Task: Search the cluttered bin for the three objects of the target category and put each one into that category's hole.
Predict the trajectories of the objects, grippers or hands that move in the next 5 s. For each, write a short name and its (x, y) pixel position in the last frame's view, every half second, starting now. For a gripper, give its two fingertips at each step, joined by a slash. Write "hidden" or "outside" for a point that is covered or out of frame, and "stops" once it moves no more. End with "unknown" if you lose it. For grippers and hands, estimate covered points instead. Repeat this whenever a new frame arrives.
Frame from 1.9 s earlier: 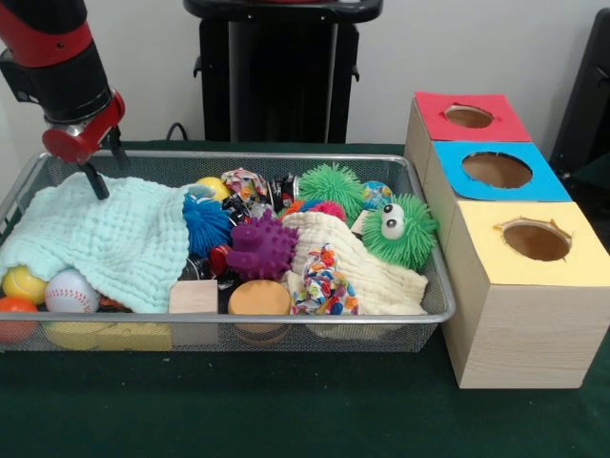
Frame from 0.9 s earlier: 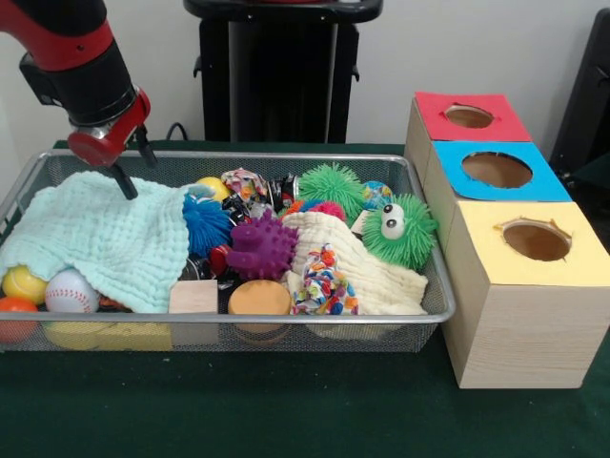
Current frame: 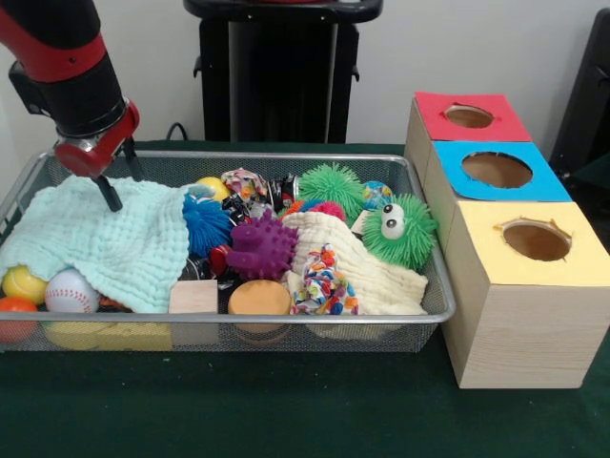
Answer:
mint green cloth: (105, 239) (105, 239) (105, 239) (105, 239) (105, 241) (104, 241) (103, 240) (107, 238) (130, 229) (158, 213) (188, 202)
robot gripper: (116, 208)/(138, 178) (113, 214)/(133, 185) (114, 219)/(134, 191) (117, 225)/(135, 197) (118, 224)/(128, 201) (117, 222)/(122, 203) (111, 214)/(116, 195) (118, 200)/(124, 181) (151, 173)/(158, 156) (173, 149)/(183, 133) (185, 136)/(195, 120)

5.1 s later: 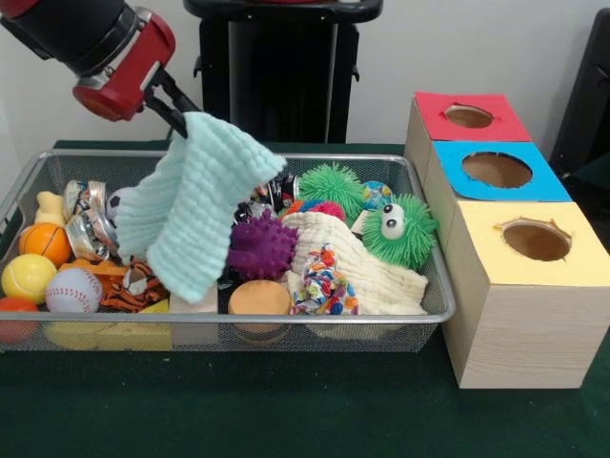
mint green cloth: (193, 199) (240, 179) (274, 156) (287, 132) (289, 119) (293, 117) (299, 112) (305, 102) (295, 93) (261, 102) (234, 124)
robot gripper: (188, 134)/(197, 117) (237, 116)/(243, 96) (278, 91)/(284, 71) (274, 66)/(280, 45) (269, 55)/(280, 39) (275, 51)/(288, 36) (281, 44)/(294, 28) (286, 33)/(297, 18) (279, 30)/(289, 14) (251, 45)/(259, 30) (218, 72)/(227, 57)

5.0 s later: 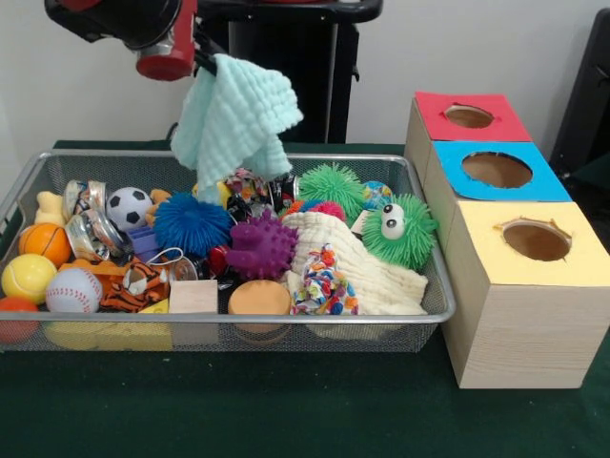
mint green cloth: (234, 124) (191, 157) (154, 179) (144, 198) (145, 224) stops
robot gripper: (218, 72)/(227, 57) (168, 110)/(177, 95) (124, 138)/(133, 122) (104, 148)/(115, 121) (104, 156)/(121, 114) (112, 162)/(134, 121) (125, 183)/(153, 144) (180, 190)/(205, 153) (259, 198)/(277, 161) (290, 235)/(311, 203) (284, 244)/(305, 213)

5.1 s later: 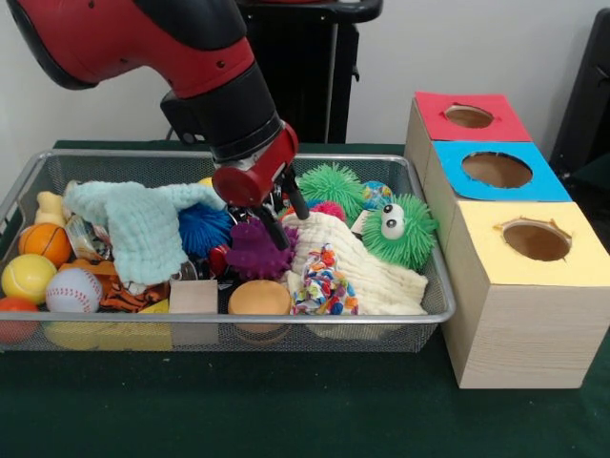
cream cloth: (351, 274) (351, 274) (351, 274) (351, 274) (353, 273) (356, 272) (357, 273) (360, 273) (361, 270) (360, 254) (355, 226)
crumpled polka-dot wrapper: (324, 284) (324, 284) (324, 284) (322, 284) (321, 284) (323, 284) (321, 284) (319, 284) (317, 284) (311, 285) (308, 288)
multicolored spiky ball: (315, 219) (315, 219) (315, 219) (315, 219) (319, 219) (324, 219) (324, 219) (325, 219) (326, 217) (332, 204) (351, 179)
robot gripper: (283, 246)/(304, 216) (279, 247)/(299, 217) (272, 250)/(294, 220) (276, 254)/(298, 224) (302, 254)/(321, 221) (312, 252)/(334, 219) (314, 251)/(337, 222) (333, 245)/(338, 227) (337, 240)/(343, 220) (338, 204)/(344, 184) (339, 149)/(346, 129)

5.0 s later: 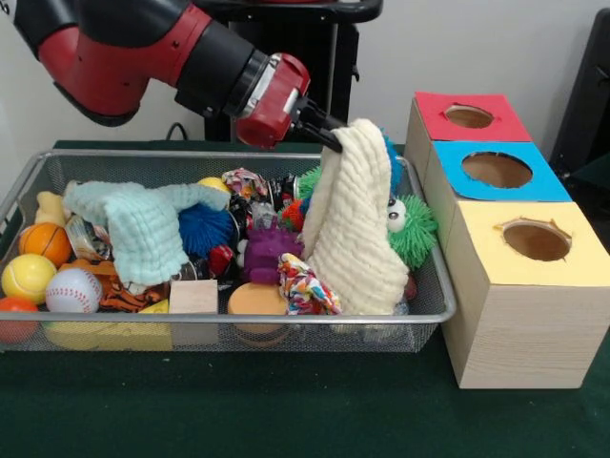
cream cloth: (355, 226) (350, 203) (344, 167) (327, 165) (312, 192) (308, 207) (299, 208) stops
multicolored spiky ball: (351, 179) (359, 148) (360, 111) hidden hidden hidden hidden hidden hidden hidden hidden
robot gripper: (339, 149)/(346, 129) (346, 121)/(353, 102) (341, 87)/(346, 68) (323, 98)/(326, 80) (299, 145)/(302, 128) (278, 185)/(282, 164) (262, 197)/(266, 172) (251, 207)/(257, 172) (248, 209)/(257, 176) (254, 214)/(265, 182) (271, 222)/(287, 191)

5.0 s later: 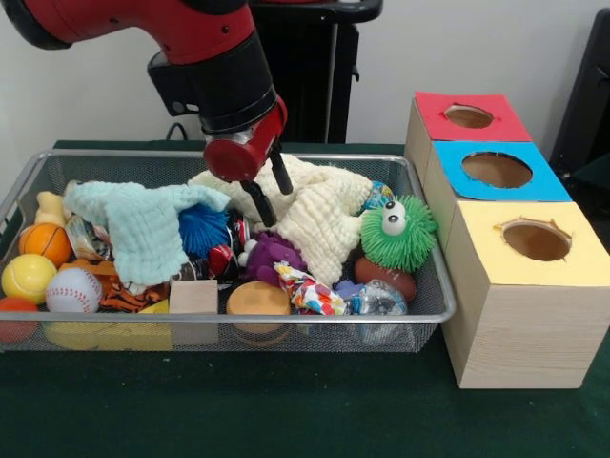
robot gripper: (271, 222)/(287, 191) (249, 247)/(277, 220) (267, 256)/(294, 231) (287, 258)/(313, 233) (291, 261)/(319, 238) (300, 262)/(328, 239) (315, 262)/(341, 238) (321, 264)/(347, 240) (327, 266)/(354, 242) (342, 265)/(369, 243) (347, 268)/(373, 247)

